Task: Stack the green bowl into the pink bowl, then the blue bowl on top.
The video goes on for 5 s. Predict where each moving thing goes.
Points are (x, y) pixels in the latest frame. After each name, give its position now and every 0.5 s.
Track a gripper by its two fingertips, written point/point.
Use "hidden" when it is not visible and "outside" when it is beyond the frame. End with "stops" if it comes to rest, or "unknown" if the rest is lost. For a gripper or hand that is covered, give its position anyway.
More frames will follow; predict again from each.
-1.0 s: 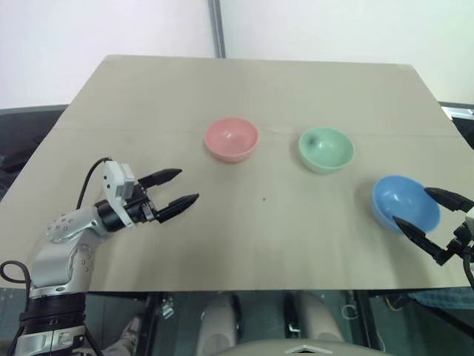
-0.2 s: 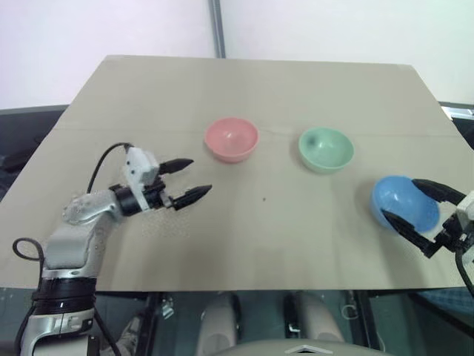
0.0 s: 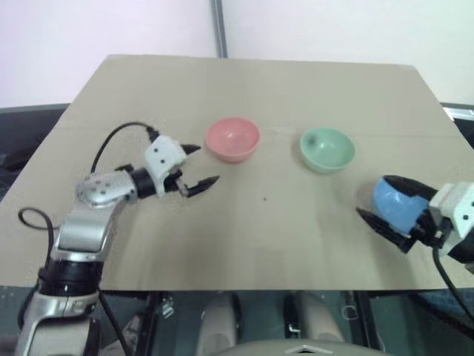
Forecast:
pink bowl: (232, 139) (233, 138) (243, 145) (278, 198) (270, 196) (270, 196) (270, 196) (270, 196) (268, 190) (275, 191) (275, 191)
green bowl: (327, 150) (327, 150) (327, 150) (327, 150) (327, 150) (327, 150) (335, 143) (305, 140) (262, 184) (277, 189) (276, 187)
blue bowl: (405, 205) (405, 205) (405, 205) (405, 205) (405, 205) (405, 205) (405, 205) (405, 205) (405, 205) (405, 204) (394, 190)
left gripper: (201, 147)/(220, 177) (223, 143)/(227, 173) (236, 156)/(233, 171) (265, 200)/(253, 221) (244, 165)/(239, 205) (224, 154)/(237, 190) (224, 168)/(232, 208) (197, 169)/(205, 200) (198, 164)/(206, 194) (218, 158)/(225, 189) (222, 160)/(228, 190)
right gripper: (382, 177)/(355, 208) (348, 172)/(326, 206) (350, 174)/(326, 207) (353, 171)/(327, 204) (350, 162)/(330, 194) (334, 148)/(322, 179) (331, 160)/(324, 172) (302, 167)/(296, 176) (286, 168)/(283, 203) (368, 189)/(354, 214) (382, 206)/(371, 215)

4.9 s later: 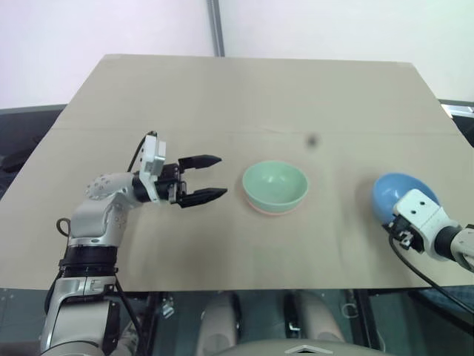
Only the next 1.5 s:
blue bowl: (405, 202) (350, 143) (283, 171) (280, 181)
left gripper: (222, 159)/(228, 190) (220, 163)/(227, 193) (216, 167)/(224, 197) (213, 169)/(224, 198)
right gripper: (392, 216)/(382, 225) (341, 168)/(324, 174) (282, 186)/(273, 203) (288, 161)/(280, 192)

